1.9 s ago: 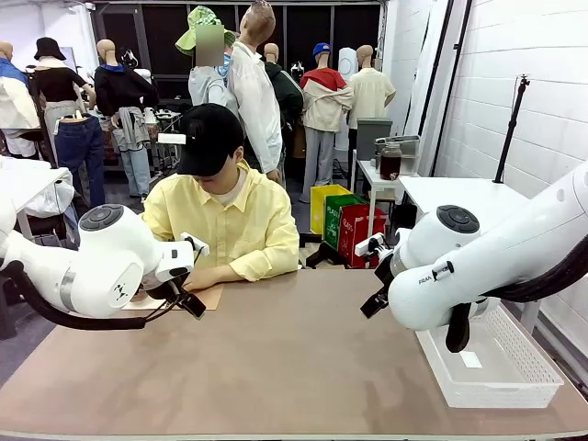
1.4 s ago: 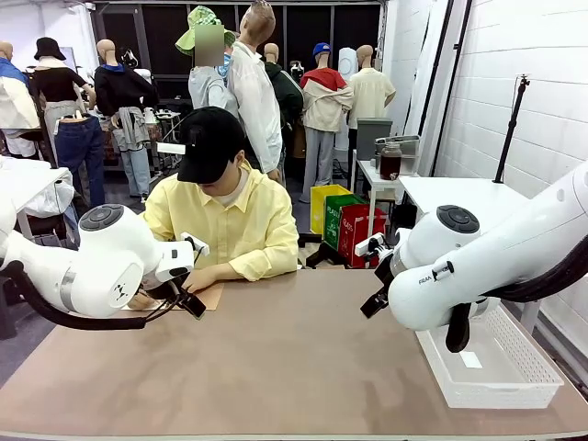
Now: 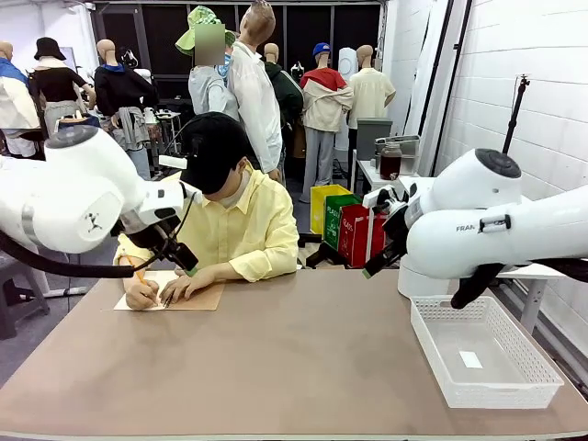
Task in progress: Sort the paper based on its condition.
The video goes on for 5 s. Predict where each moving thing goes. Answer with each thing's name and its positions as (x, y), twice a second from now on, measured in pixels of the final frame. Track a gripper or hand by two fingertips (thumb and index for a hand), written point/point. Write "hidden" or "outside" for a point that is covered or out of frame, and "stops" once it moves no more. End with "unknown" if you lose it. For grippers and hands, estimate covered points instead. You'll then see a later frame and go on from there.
robot's left gripper: (204, 275)/(178, 259) (199, 257)/(171, 241) (190, 247)/(161, 232) (186, 249)/(157, 233) (183, 252)/(154, 237) stops
robot's right gripper: (392, 259)/(366, 275) (394, 238)/(368, 255) (392, 230)/(367, 247) (387, 228)/(364, 244) (380, 223)/(360, 237) stops

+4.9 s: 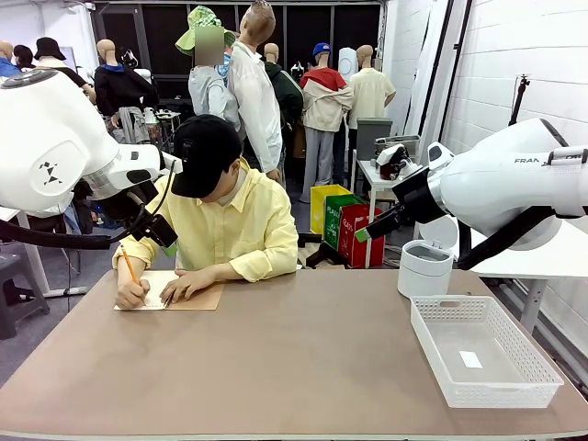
orange pencil: (132, 275) (131, 277) (130, 276) (128, 276) (122, 276) (117, 277) (115, 276) (122, 279) (166, 274) (228, 281) (243, 292)
hand on the left: (144, 291)/(143, 299) (143, 292)/(142, 299) (139, 292)/(136, 300) (136, 292)/(132, 300) (130, 292)/(127, 300) (124, 292)/(122, 300) (121, 292)/(118, 300) (123, 282)/(115, 288) (152, 274)/(155, 283) (157, 296)/(148, 308) (157, 289)/(159, 300)
hand on the right: (175, 272)/(160, 298) (175, 272)/(160, 298) (175, 272)/(160, 298) (175, 272)/(160, 298) (175, 272)/(160, 298) (175, 272)/(160, 298) (175, 272)/(160, 298) (175, 271)/(160, 296) (175, 268)/(177, 275) (228, 273)/(227, 279) (240, 278)/(238, 289)

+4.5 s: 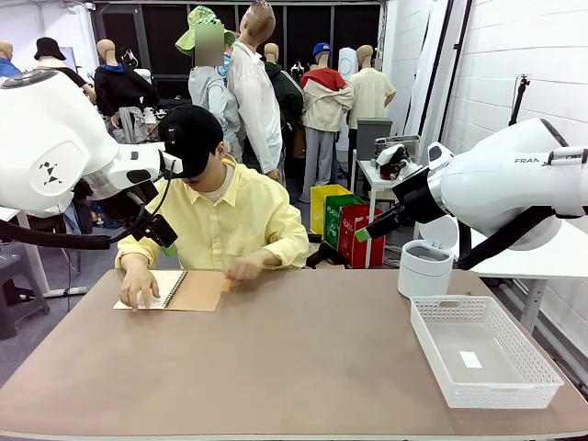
white paper sheet: (150, 290) (150, 289) (150, 287) (151, 286) (153, 283) (167, 267) (179, 253) (191, 243) (206, 243) (209, 251) (211, 253)
orange pencil: (228, 281) (243, 292) stops
hand on the left: (157, 296)/(148, 308) (157, 289)/(159, 300) (159, 294)/(156, 303) (164, 295)/(153, 305) (170, 290)/(161, 301) (195, 268)/(189, 278) (209, 249)/(205, 259) (219, 233)/(215, 243) (225, 225)/(222, 235) (218, 231)/(214, 240) (221, 239)/(216, 247)
hand on the right: (228, 273)/(227, 279) (240, 278)/(238, 289) (206, 281)/(200, 298) (179, 283)/(169, 306) (179, 283)/(167, 307) (178, 284)/(167, 307) (179, 284)/(168, 307) (179, 284)/(168, 307) (179, 284)/(168, 307) (197, 254)/(191, 272) (246, 262)/(242, 268)

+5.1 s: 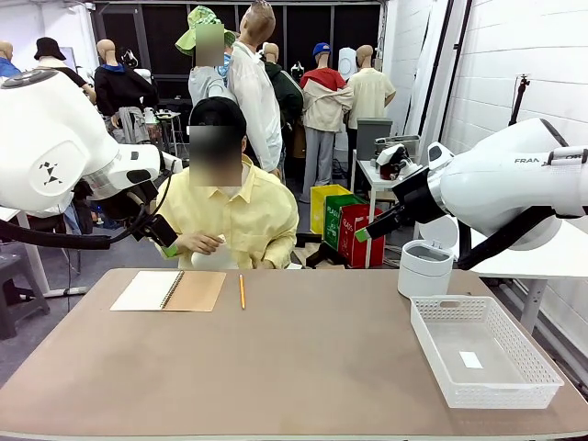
white paper sheet: (212, 253) (221, 248) (216, 240) (238, 243) (279, 254) (286, 259) (285, 262) (286, 265) (288, 266) stops
hand on the left: (222, 240)/(217, 248) (204, 234)/(206, 243) (191, 228)/(193, 236) (191, 236)/(192, 243) (199, 251)/(198, 260) (203, 254)/(200, 263) (206, 254)/(202, 263) (209, 257)/(203, 265) (212, 261)/(204, 266) stops
hand on the right: (257, 266)/(253, 270) (235, 257)/(225, 264) (243, 244)/(235, 251) (259, 245)/(252, 253) (280, 256)/(273, 264) (284, 260)/(277, 268) (285, 261)/(277, 271) (286, 263)/(277, 272) stops
robot's right gripper: (379, 222)/(359, 236) (379, 222)/(359, 236) (379, 222)/(359, 236) (379, 222)/(359, 236) (379, 222)/(359, 236) (379, 222)/(359, 236) (382, 230)/(361, 239) (380, 251)/(357, 247) (379, 258)/(355, 252) (373, 267)/(349, 255) (351, 281)/(331, 258)

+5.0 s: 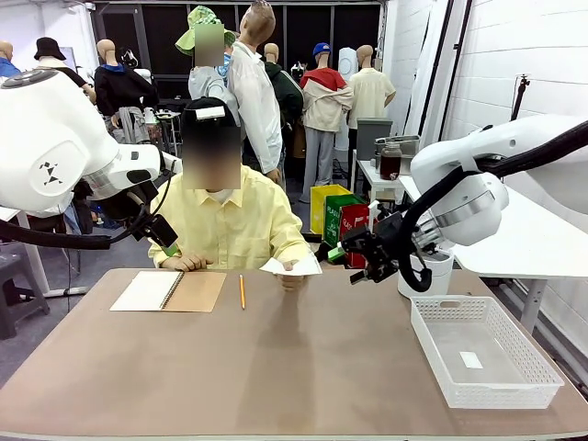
white paper sheet: (292, 266) (293, 266) (294, 266) (296, 266) (300, 267) (303, 268) (337, 272) (379, 277) (423, 294) (444, 307) (454, 321)
orange pencil: (243, 292) (243, 292) (243, 292) (243, 292) (243, 292) (243, 292) (243, 291) (243, 290) (201, 258) (145, 265) (132, 278)
hand on the left: (212, 262)/(204, 267) (212, 262)/(204, 267) (212, 262)/(204, 267) (212, 262)/(204, 267) (212, 262)/(204, 267) (212, 262)/(204, 267) (212, 262)/(204, 267) (212, 262)/(204, 267) (185, 253)/(180, 261) (152, 273)/(151, 280) (148, 290)/(146, 296)
hand on the right: (288, 266)/(277, 275) (289, 266)/(278, 275) (290, 266)/(278, 275) (290, 266)/(279, 275) (292, 266)/(280, 275) (292, 266)/(281, 276) (269, 272)/(263, 283) (241, 279)/(240, 291) (204, 247)/(199, 262) (178, 265)/(166, 286) (174, 273)/(159, 301)
robot's right gripper: (351, 281)/(331, 258) (336, 287)/(319, 258) (326, 289)/(311, 257) (323, 287)/(313, 264) (318, 276)/(316, 270) (318, 273)/(318, 273) (341, 258)/(341, 257) (384, 260)/(384, 260) (432, 280)/(432, 280) (462, 300)/(462, 300) (480, 323)/(480, 322)

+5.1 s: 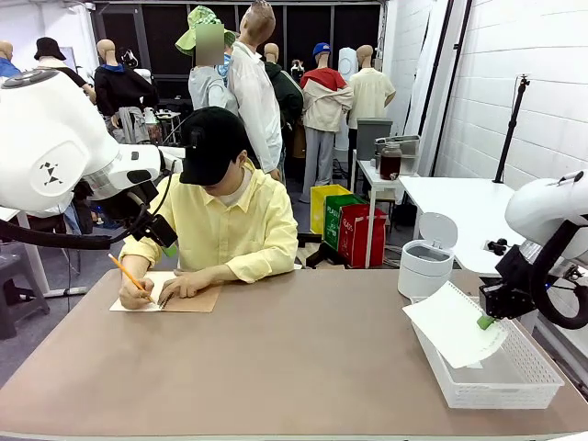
white paper sheet: (456, 324) (465, 333) (470, 341) (464, 341) (471, 351) (470, 356) stops
orange pencil: (132, 279) (136, 280) (136, 280) (137, 279) (135, 278) (134, 278) (126, 277) (128, 277) (125, 277) (121, 277) (117, 278)
hand on the left: (149, 292)/(147, 299) (153, 294)/(152, 300) (151, 293)/(150, 300) (149, 293)/(148, 300) (147, 293)/(146, 300) (145, 293)/(143, 300) (139, 293)/(138, 300) (140, 292)/(138, 300) (137, 292)/(135, 300) (133, 293)/(131, 300) (129, 293)/(127, 300)
robot's right gripper: (483, 326)/(483, 326) (495, 332)/(495, 332) (496, 340)/(496, 339) (494, 344)/(486, 341) (510, 349)/(478, 338) (532, 342)/(484, 330) (534, 330)/(487, 318) (535, 330)/(487, 319) (535, 330)/(487, 319) (518, 296)/(473, 288) (479, 263)/(439, 264)

